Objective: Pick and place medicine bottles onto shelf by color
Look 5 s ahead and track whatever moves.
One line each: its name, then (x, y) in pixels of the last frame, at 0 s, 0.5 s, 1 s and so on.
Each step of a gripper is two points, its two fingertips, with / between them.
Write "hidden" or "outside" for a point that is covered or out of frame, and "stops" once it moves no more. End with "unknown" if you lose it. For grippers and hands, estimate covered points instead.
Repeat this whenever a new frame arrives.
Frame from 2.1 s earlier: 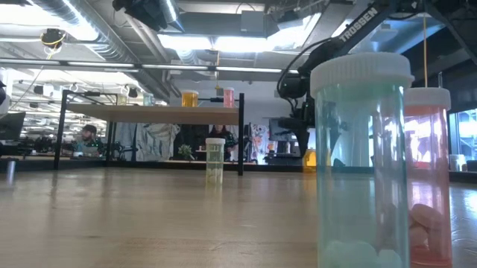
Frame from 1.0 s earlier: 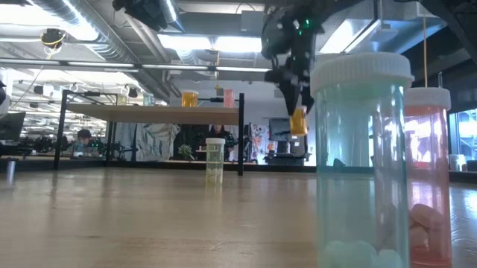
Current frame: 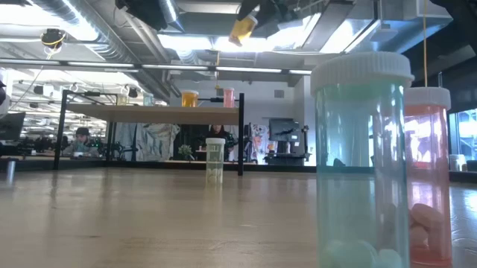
amber pill bottle with white cap: (243, 29) (233, 23) (226, 18) (224, 23) (217, 49) (210, 76) (205, 90) stops
robot's left gripper: (161, 28)/(167, 27) (163, 26)/(169, 25) (189, 0)/outside (190, 0)/outside (171, 7)/(170, 2) (161, 16)/(160, 10) (161, 16)/(160, 10) (161, 16)/(160, 10) (163, 17)/(162, 11) (167, 25)/(166, 21) (167, 26)/(166, 22)
robot's right gripper: (239, 22)/(248, 33) (227, 13)/(236, 23) (222, 8)/(230, 17) (218, 8)/(226, 17) (200, 62)/(208, 67) (202, 72)/(211, 76) (200, 84)/(209, 88) stops

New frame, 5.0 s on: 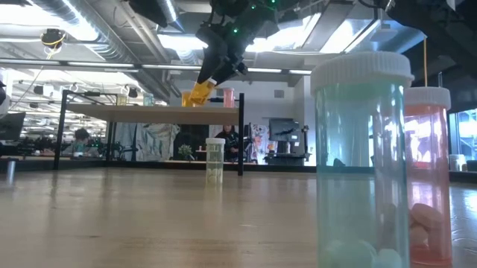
amber pill bottle with white cap: (202, 91) (202, 91) (200, 89) (198, 87) (197, 86) (196, 86) (196, 86) (196, 86) (196, 85) (195, 84) (191, 81)
robot's left gripper: (167, 26)/(166, 22) (167, 26)/(166, 22) (169, 24)/(169, 20) (169, 24)/(169, 19) (168, 26)/(169, 22) (168, 25)/(167, 22) (167, 31)/(167, 29) (171, 38)/(169, 37) stops
robot's right gripper: (199, 83)/(208, 88) (199, 83)/(208, 88) (199, 83)/(208, 88) (195, 80)/(205, 85) (194, 78)/(203, 84) (194, 78)/(203, 84) (193, 78)/(202, 84) (193, 77)/(202, 84) (193, 77)/(202, 83) (192, 76)/(202, 83) (186, 69)/(194, 75)

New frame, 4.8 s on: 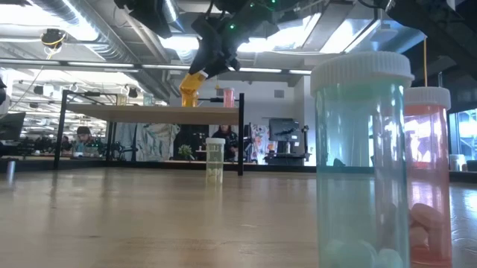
amber pill bottle with white cap: (193, 83) (187, 77) (175, 65) (173, 65) (173, 65) (175, 65) stops
robot's left gripper: (171, 36)/(168, 38) (171, 37)/(169, 36) (168, 55)/(167, 53) (172, 59)/(171, 56) (171, 60)/(170, 56) (172, 69)/(171, 66) stops
robot's right gripper: (190, 74)/(199, 80) (185, 68)/(193, 74) (175, 56)/(182, 64) (171, 53)/(178, 60) (169, 50)/(176, 58) (169, 49)/(175, 57) (169, 49)/(175, 57) (169, 49)/(175, 57) (169, 49)/(175, 57) (172, 54)/(180, 61) (172, 55)/(181, 62)

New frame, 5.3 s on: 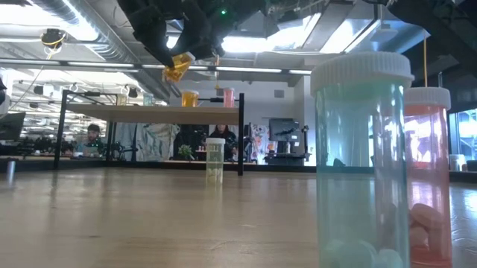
amber pill bottle with white cap: (178, 67) (178, 67) (169, 75) (124, 114) (80, 152) hidden hidden hidden hidden hidden hidden
robot's left gripper: (173, 68)/(173, 66) (173, 68)/(172, 66) (172, 69)/(172, 67) (173, 68)/(172, 67) (173, 69)/(172, 67) (165, 72)/(165, 70) (137, 64)/(136, 60) (89, 41)/(80, 30) (39, 21)/(15, 2) (8, 10)/outside (7, 5)/outside
robot's right gripper: (172, 55)/(182, 62) (172, 55)/(182, 62) (172, 55)/(181, 62) (172, 55)/(181, 62) (172, 55)/(181, 62) (172, 55)/(182, 62) (183, 50)/(191, 57) (201, 35)/(201, 50) (223, 13)/(219, 36) outside/(235, 6) outside/(266, 8)

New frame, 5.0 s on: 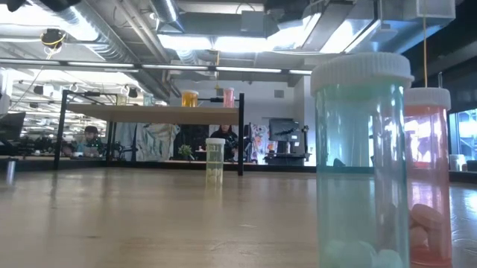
robot's left gripper: (7, 5)/outside (13, 8)/outside outside outside outside outside outside outside outside outside outside
robot's right gripper: outside/(266, 8) outside stops

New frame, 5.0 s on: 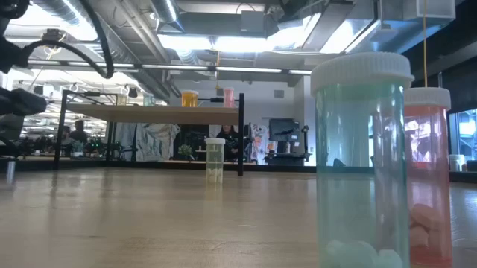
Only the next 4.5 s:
amber pill bottle with white cap: hidden hidden hidden hidden hidden (10, 132) (56, 95) (113, 49) (164, 7) (171, 4)
robot's left gripper: outside outside outside outside outside (4, 159)/outside (69, 113)/(44, 104) (137, 43)/(124, 26) (184, 10)/outside (188, 6)/(197, 1)

